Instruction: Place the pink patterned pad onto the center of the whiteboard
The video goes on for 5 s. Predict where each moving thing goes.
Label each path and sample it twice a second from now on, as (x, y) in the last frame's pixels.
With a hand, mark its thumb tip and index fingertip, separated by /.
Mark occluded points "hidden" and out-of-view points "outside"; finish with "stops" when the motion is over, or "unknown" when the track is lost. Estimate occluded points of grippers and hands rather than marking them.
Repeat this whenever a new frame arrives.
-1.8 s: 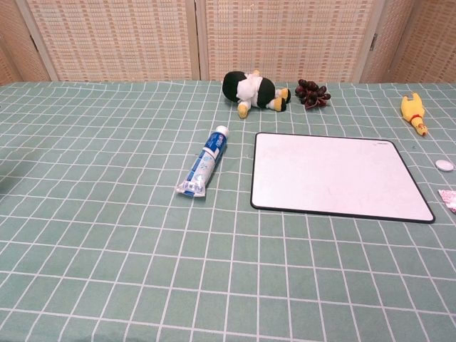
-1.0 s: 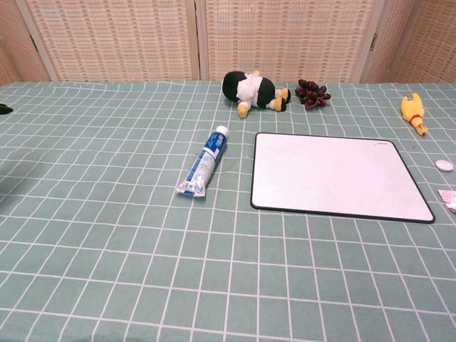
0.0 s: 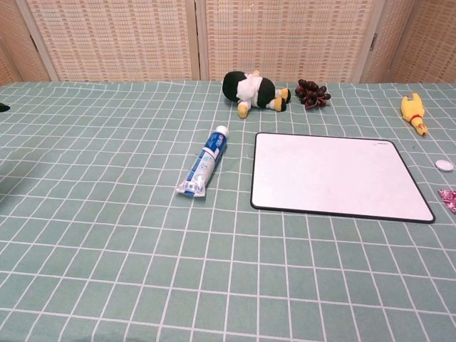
pink patterned pad: (453, 201) (453, 201) (453, 201) (453, 200) (452, 199) (423, 172) (376, 149) (348, 155) (340, 164) stops
right robot hand: outside outside outside outside outside outside (397, 163)/(384, 139) (366, 168)/(356, 145) (376, 164)/(360, 135) (417, 163)/(404, 135) (455, 168)/(451, 145)

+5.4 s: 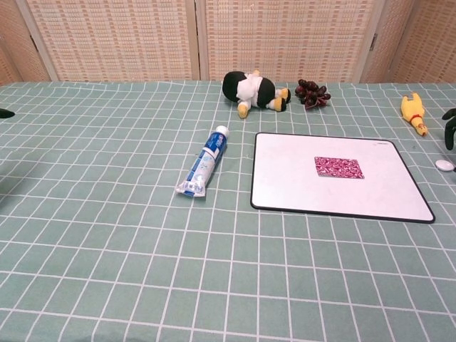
white round magnet: (445, 165) (445, 165) (445, 165) (445, 165) (445, 165) (442, 163) (402, 160) (356, 157) (348, 163) (342, 165) (342, 165)
right robot hand: (455, 170)/(450, 149) (449, 167)/(446, 149) (447, 171)/(442, 155) (443, 172)/(439, 156) (443, 172)/(440, 158) (441, 171)/(438, 157) (402, 167)/(397, 153) (357, 165)/(350, 150) (349, 171)/(343, 155) (358, 171)/(341, 146) (388, 152)/(368, 123)

